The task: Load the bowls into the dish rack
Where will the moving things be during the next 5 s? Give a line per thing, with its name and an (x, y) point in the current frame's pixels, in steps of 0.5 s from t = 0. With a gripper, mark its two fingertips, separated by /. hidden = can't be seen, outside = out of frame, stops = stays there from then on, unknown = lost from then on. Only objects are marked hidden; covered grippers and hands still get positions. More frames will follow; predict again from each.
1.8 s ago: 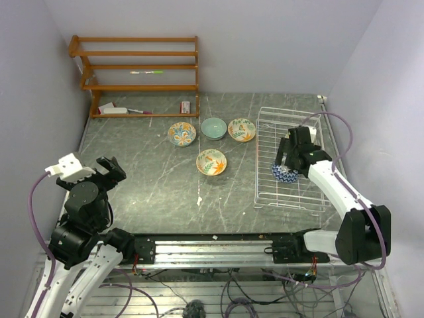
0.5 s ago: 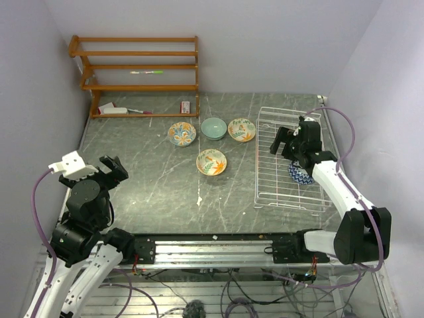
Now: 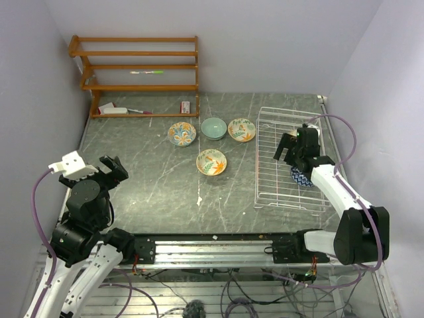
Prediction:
blue zigzag bowl: (304, 174) (305, 183) (306, 183) (306, 187) (307, 195) stops
robot's right gripper: (278, 154)/(299, 162) (283, 154)/(305, 163) (282, 157)/(304, 165) (283, 166)/(304, 174) (283, 167)/(305, 177) (260, 129)/(283, 134) (197, 159)/(216, 150) (193, 171)/(207, 162) (199, 170)/(204, 167) (200, 168)/(201, 167) (199, 164)/(200, 163)

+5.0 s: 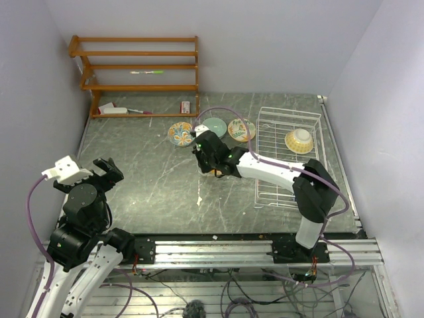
cream bowl with orange flower: (212, 163) (224, 140) (243, 143) (261, 149) (273, 155) (274, 154) (275, 153) (272, 162) (272, 167) stops
robot's right gripper: (200, 164)/(201, 163) (221, 136)/(223, 136) (263, 125)/(263, 125) (275, 145)/(276, 146) (280, 150)/(280, 151) (282, 147)/(282, 148) (286, 147)/(287, 148) (287, 158)/(288, 161) (289, 156)/(293, 163) (273, 142)/(292, 151) (266, 161)/(289, 165)

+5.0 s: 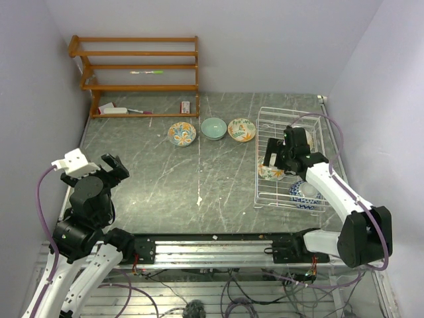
cream bowl with orange flower: (272, 168) (272, 145) (272, 134) hidden (272, 133) stops
cream bowl with green leaves: (242, 130) (242, 130) (242, 130) (242, 130) (242, 130) (241, 130) (241, 130) hidden (241, 107) (266, 137) (267, 149)
robot's right gripper: (266, 161)/(289, 165) (275, 157)/(283, 159) (287, 158)/(295, 160) (261, 137)/(275, 139) (225, 129)/(236, 125) (229, 139)/(239, 134) (232, 141)/(235, 139) (231, 137)/(232, 136) (236, 112)/(237, 111) (264, 133)/(265, 134) (268, 144)/(268, 145)

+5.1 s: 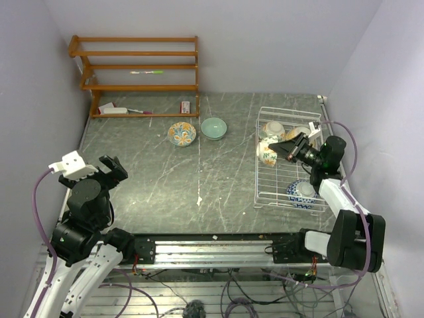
cream bowl with green leaves: (268, 150) (271, 159) (272, 159) (273, 161) (274, 162) (278, 163) (282, 163) (287, 161) (292, 160) stops
robot's right gripper: (270, 145)/(270, 146) (274, 152)/(274, 153) (277, 152)/(277, 153) (284, 158)/(285, 160) (289, 160)/(290, 164) (295, 149)/(300, 154) (270, 146)/(278, 149) (266, 155)/(274, 158) (281, 157)/(291, 160) (286, 154)/(295, 158) (275, 147)/(284, 150)

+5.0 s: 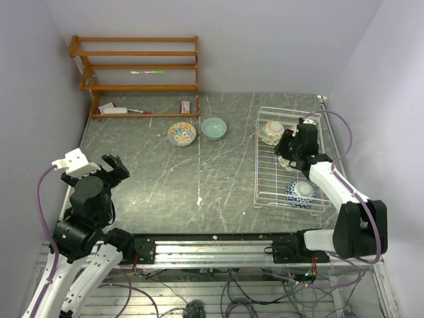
cream bowl with green leaves: (293, 159) (294, 159) (299, 160) stops
pale green bowl: (213, 129) (213, 129) (213, 129) (213, 129) (213, 129) hidden hidden hidden (228, 130) (254, 137) (264, 158)
robot's right gripper: (276, 148)/(285, 151) (280, 144)/(289, 147) (289, 149)/(298, 153) (282, 148)/(293, 151) (229, 124)/(240, 122) (202, 138)/(213, 131) (205, 141)/(213, 136) (208, 134)/(209, 134) (213, 128)/(215, 128) (255, 136)/(256, 136) (265, 153)/(266, 154)

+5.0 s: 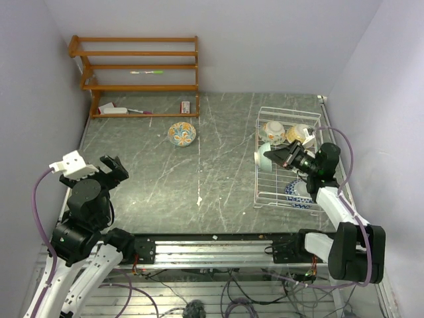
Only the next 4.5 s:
pale green bowl: (264, 158) (267, 159) (271, 159) (275, 156) (279, 153) (278, 146) (273, 145) (280, 150) (274, 147) (271, 146)
robot's right gripper: (265, 153)/(266, 153) (274, 156)/(273, 157) (276, 153)/(275, 154) (281, 149)/(281, 151) (288, 140)/(288, 141) (283, 137)/(282, 138) (278, 136)/(277, 137) (279, 142)/(280, 144) (279, 140)/(278, 141) (274, 138)/(274, 139)

